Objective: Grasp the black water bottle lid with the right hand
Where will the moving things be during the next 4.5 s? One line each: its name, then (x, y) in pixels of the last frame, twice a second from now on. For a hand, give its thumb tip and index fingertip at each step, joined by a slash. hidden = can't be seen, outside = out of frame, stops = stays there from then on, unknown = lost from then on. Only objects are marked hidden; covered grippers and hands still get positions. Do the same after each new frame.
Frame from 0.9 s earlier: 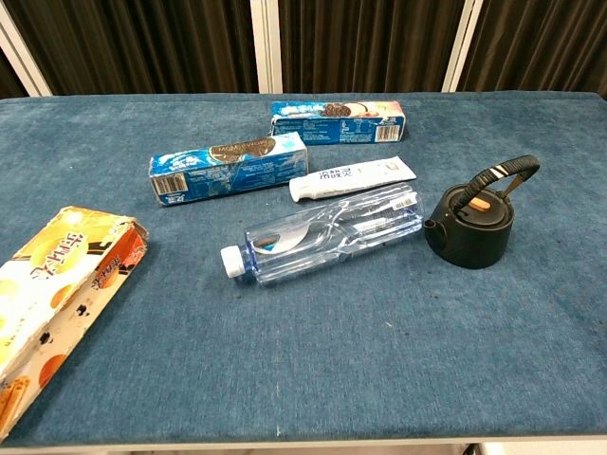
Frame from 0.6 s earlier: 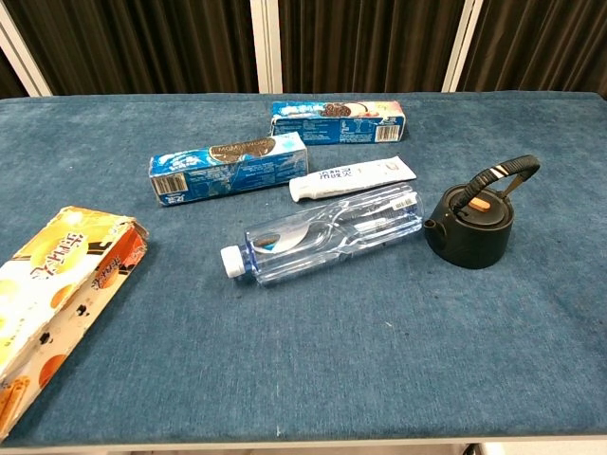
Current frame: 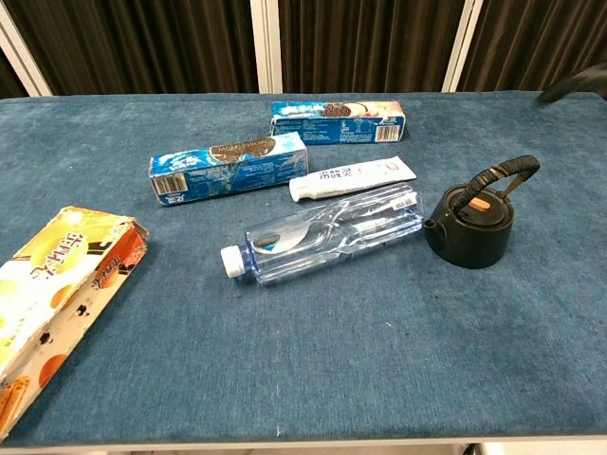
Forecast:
black teapot with arched handle: (476, 218) (476, 218) (476, 218) (476, 220) (475, 223) (484, 222) (504, 193) (525, 182) (536, 181) (532, 175)
five-fingered robot hand: (605, 166)/(539, 100) (547, 229)/(479, 167) (528, 241)/(497, 201) (522, 253)/(522, 212) (514, 255)/(535, 203) (504, 242)/(540, 183) (499, 190)/(564, 139) (507, 148)/(591, 118) (513, 134)/(600, 115) (497, 138)/(583, 116)

